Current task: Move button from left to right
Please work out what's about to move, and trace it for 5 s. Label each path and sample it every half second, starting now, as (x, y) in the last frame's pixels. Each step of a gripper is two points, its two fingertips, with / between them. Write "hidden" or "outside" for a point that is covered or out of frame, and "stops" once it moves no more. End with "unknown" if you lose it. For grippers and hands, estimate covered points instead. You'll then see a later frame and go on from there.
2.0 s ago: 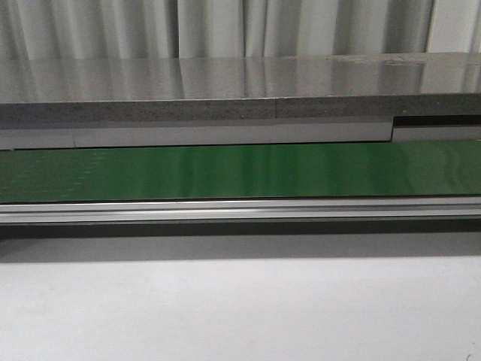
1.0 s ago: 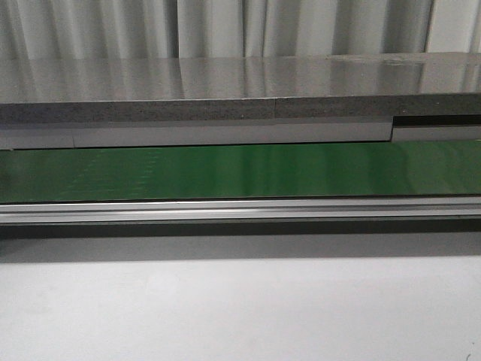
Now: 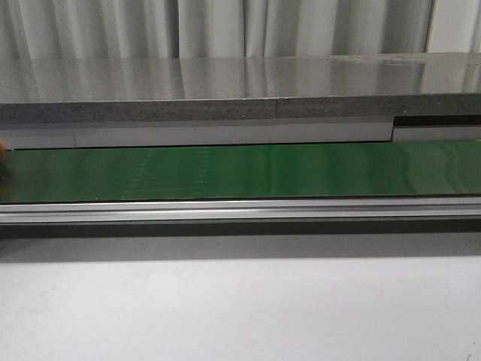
black push button with yellow cap: (1, 150) (11, 153) (29, 159) (54, 159) (80, 158) (110, 157) (141, 157) (174, 156) (202, 156) (231, 156) (261, 155)
robot's left gripper: outside outside/(8, 79) outside outside stops

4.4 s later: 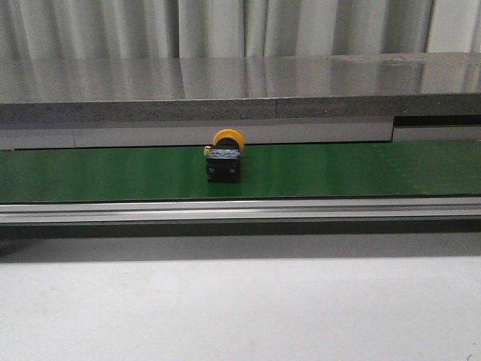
black push button with yellow cap: (225, 156) (255, 155) (287, 155) (322, 154) (357, 153) (378, 153) (380, 153) hidden hidden hidden hidden
robot's right gripper: outside outside outside (374, 93)/(437, 102) (338, 139)/(394, 144) (350, 170)/(382, 170) (367, 144)/(399, 142) outside outside outside outside

